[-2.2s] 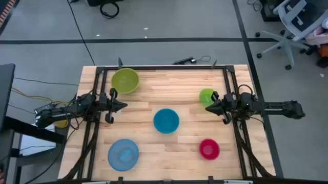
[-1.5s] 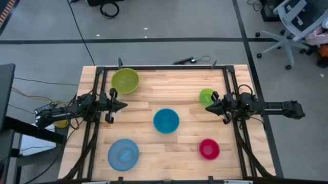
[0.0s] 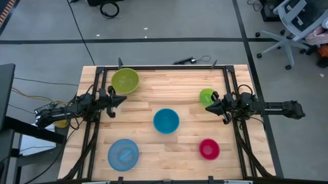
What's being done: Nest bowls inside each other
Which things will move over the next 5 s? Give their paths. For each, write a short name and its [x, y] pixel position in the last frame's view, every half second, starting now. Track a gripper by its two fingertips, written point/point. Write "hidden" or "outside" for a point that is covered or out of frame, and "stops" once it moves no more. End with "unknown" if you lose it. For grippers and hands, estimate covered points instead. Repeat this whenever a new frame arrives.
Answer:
translucent blue bowl: [124, 155] [124, 155] [124, 155] [124, 155] [124, 155] [124, 155] [125, 154] [126, 151] [132, 142] [133, 112] [134, 91]
robot's left gripper: [127, 97]/[127, 97] [128, 101]/[128, 101] [132, 114]/[133, 117] [127, 127]/[128, 129] [120, 138]/[120, 141] [116, 141]/[115, 144] [115, 142]/[114, 145] [116, 140]/[115, 143] [122, 138]/[121, 141] [123, 102]/[123, 106] [115, 79]/[121, 85]
robot's right gripper: [206, 109]/[206, 108] [212, 92]/[212, 91] [204, 91]/[204, 91] [190, 98]/[190, 98] [162, 107]/[162, 107] [139, 127]/[140, 126] [128, 143]/[131, 137] [135, 143]/[136, 139] [133, 131]/[133, 130] [145, 99]/[146, 99] [144, 80]/[144, 79]

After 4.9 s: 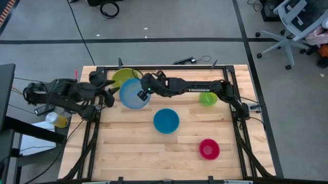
translucent blue bowl: [135, 94] [131, 88] [131, 87] [130, 80] [127, 76] [126, 81] stops
robot's left gripper: [116, 81]/[121, 87] [116, 73]/[123, 78] [124, 76]/[126, 76] [121, 71]/[122, 71] [116, 71]/[120, 72] [112, 69]/[120, 72] [115, 67]/[123, 71] [124, 74]/[130, 79] [127, 77]/[132, 83] stops
robot's right gripper: [144, 82]/[144, 82] [139, 75]/[139, 75] [137, 73]/[137, 72] [141, 71]/[143, 69] [147, 72]/[150, 69] [149, 80]/[152, 77] [153, 102]/[156, 97] [171, 120]/[174, 115] [169, 117]/[172, 113] [175, 110]/[178, 107] [170, 110]/[170, 109]

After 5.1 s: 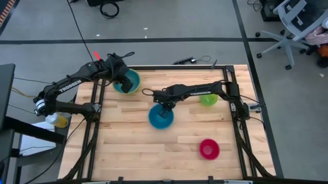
teal bowl: [161, 117] [148, 93] [140, 85] [132, 77] [127, 78] stops
small green bowl: [208, 97] [208, 97] [208, 97] [208, 97] [208, 97] [208, 97] [208, 97] [197, 94] [170, 86] [141, 78] [131, 78]
robot's left gripper: [128, 78]/[133, 84] [134, 79]/[138, 85] [136, 76]/[141, 82] [125, 71]/[125, 72] [120, 75]/[121, 75] [115, 72]/[123, 75] [124, 69]/[133, 73] [125, 68]/[132, 72] [120, 68]/[127, 72] [117, 70]/[124, 73] [112, 71]/[120, 73]
robot's right gripper: [166, 107]/[167, 107] [155, 85]/[156, 84] [152, 80]/[152, 79] [156, 67]/[160, 63] [170, 70]/[175, 65] [181, 90]/[186, 85] [199, 104]/[204, 100] [194, 101]/[194, 100] [163, 90]/[163, 90] [136, 84]/[136, 84] [128, 86]/[129, 85]

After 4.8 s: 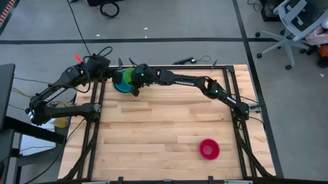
small green bowl: [133, 76] [128, 81] stops
small pink bowl: [209, 149] [209, 149] [209, 149] [209, 149] [209, 149] [209, 149] [209, 148] [202, 141] [184, 127] [166, 95] [137, 84]
robot's left gripper: [113, 71]/[121, 73] [112, 70]/[119, 72] [112, 72]/[119, 74] [124, 75]/[130, 81] [140, 87]/[143, 94] [142, 103]/[144, 110] [142, 104]/[144, 112] [142, 106]/[144, 114] [142, 104]/[144, 111] [137, 83]/[141, 89] [134, 79]/[139, 83]
robot's right gripper: [129, 84]/[129, 84] [128, 86]/[131, 82] [136, 87]/[140, 82] [145, 96]/[148, 91] [159, 96]/[162, 90] [195, 122]/[199, 117] [209, 143]/[213, 138] [207, 142]/[211, 139] [194, 130]/[194, 130] [173, 95]/[173, 95] [144, 82]/[144, 82]

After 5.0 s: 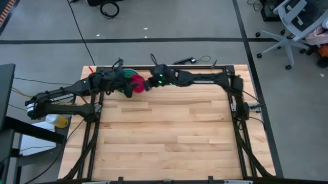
small pink bowl: [137, 84] [130, 85] [128, 83] stops
robot's left gripper: [134, 79]/[139, 83] [132, 81]/[137, 85] [129, 80]/[135, 83] [125, 75]/[129, 79] [124, 79]/[128, 82] [124, 79]/[128, 82] [124, 80]/[129, 83] [130, 77]/[130, 77] [139, 91]/[139, 91] [132, 98]/[132, 98] [131, 102]/[131, 102]
robot's right gripper: [144, 82]/[144, 82] [133, 80]/[134, 80] [134, 75]/[138, 74] [134, 87]/[137, 84] [132, 79]/[134, 76] [133, 84]/[135, 82] [131, 84]/[133, 81] [144, 65]/[144, 64] [174, 91]/[174, 91] [199, 94]/[199, 93] [205, 101]/[205, 101]

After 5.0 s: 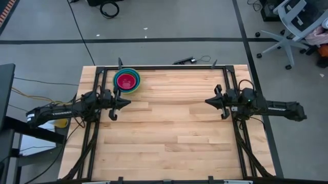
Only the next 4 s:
robot's left gripper: [131, 102]/[131, 102] [131, 105]/[131, 105] [130, 106]/[130, 106] [128, 108]/[128, 108] stops

